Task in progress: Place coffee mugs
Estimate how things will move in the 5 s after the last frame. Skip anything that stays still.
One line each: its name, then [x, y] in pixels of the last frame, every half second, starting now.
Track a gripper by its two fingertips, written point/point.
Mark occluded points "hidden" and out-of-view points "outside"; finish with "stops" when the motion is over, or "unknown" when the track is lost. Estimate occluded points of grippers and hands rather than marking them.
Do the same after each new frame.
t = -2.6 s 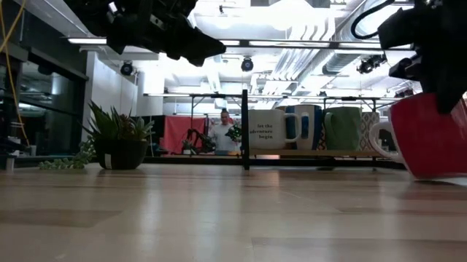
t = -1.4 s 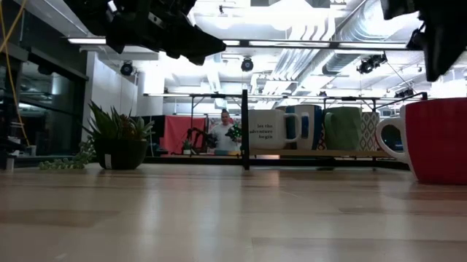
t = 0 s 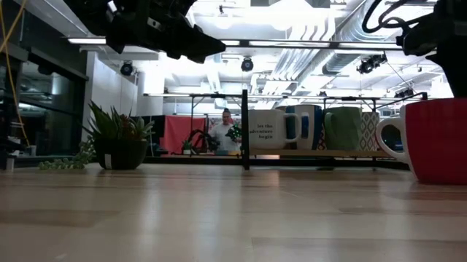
red and white mug: [441, 141] [444, 140] [447, 140] [432, 132] [416, 125] [401, 117] [420, 136] [409, 140] [406, 140] stops
robot's right gripper: [465, 106]/outside [463, 114]/outside outside [461, 145]/[461, 144] [425, 128]/[425, 128] [372, 126]/[372, 126] [386, 145]/[386, 145] [377, 148]/[374, 148] [376, 148]/[366, 148] [379, 126]/[367, 127] [373, 70]/[365, 76]

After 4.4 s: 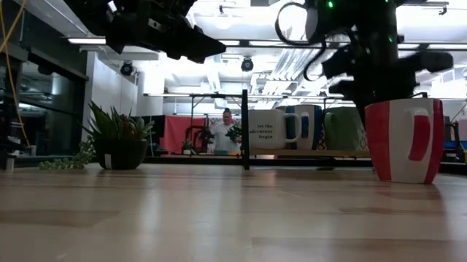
red and white mug: [404, 140] [404, 140] [404, 140] [404, 140] [404, 140] [404, 140] [405, 131] [406, 107] [399, 99] [390, 95] [387, 94]
robot's left gripper: [227, 37]/[225, 35] [227, 37]/[225, 35] [227, 38]/[224, 36] [226, 40]/[223, 39] [225, 41]/[223, 40] [225, 42]/[222, 41] [224, 43]/[222, 42] [223, 45]/[221, 44] [221, 49]/[219, 47] [219, 54]/[216, 52] [216, 56]/[213, 54]
robot's right gripper: [385, 136]/[372, 136] [376, 78]/[365, 83] [359, 70]/[362, 74] [376, 92]/[382, 93] [377, 96]/[385, 97] [386, 125]/[391, 122] [390, 133]/[392, 129] [406, 113]/[406, 113] [386, 74]/[386, 74] [374, 83]/[374, 83] [378, 85]/[378, 85]

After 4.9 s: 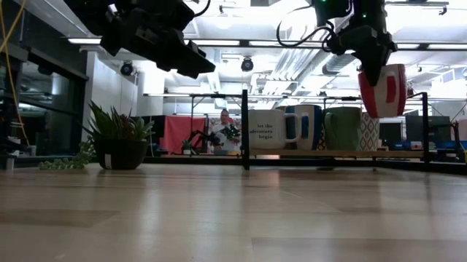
red and white mug: [382, 91] [406, 104] [399, 119] [388, 126] [384, 127] stops
robot's left gripper: [216, 57]/[213, 55] [216, 50]/[212, 48] [216, 50]/[213, 48] [216, 50]/[213, 48] [215, 51]/[212, 49] [216, 51]/[212, 49] [215, 53]/[212, 51] [227, 46]/[224, 44] [212, 50]/[209, 48] [199, 49]/[196, 46] [200, 38]/[197, 35]
robot's right gripper: [375, 86]/[375, 86] [397, 96]/[397, 96] [387, 111]/[387, 111] [378, 120]/[378, 120] [373, 120]/[374, 120] [371, 119]/[375, 120] [364, 83]/[369, 85] [328, 61]/[327, 68] [319, 59]/[314, 66] [333, 72]/[327, 77] [343, 84]/[335, 89]

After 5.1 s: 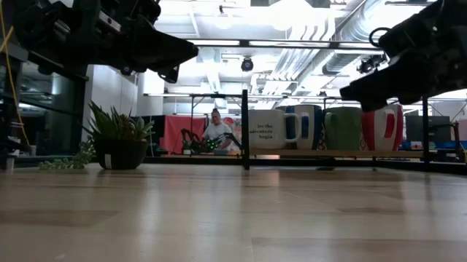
robot's left gripper: [200, 38]/[197, 35] [199, 42]/[196, 38] [199, 42]/[196, 39] [199, 44]/[195, 40] [199, 44]/[195, 40] [198, 45]/[195, 41] [198, 45]/[195, 41] [198, 45]/[195, 41] [194, 20]/[191, 15] outside outside
robot's right gripper: [348, 88]/[340, 93] [352, 93]/[344, 97] [353, 94]/[345, 98] [368, 64]/[360, 70] [376, 63]/[368, 69] [379, 55]/[371, 62] stops

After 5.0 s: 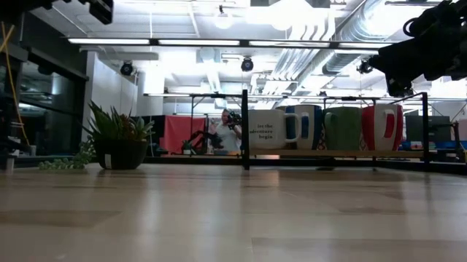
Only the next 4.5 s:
robot's left gripper: outside outside outside [95, 2]/outside stops

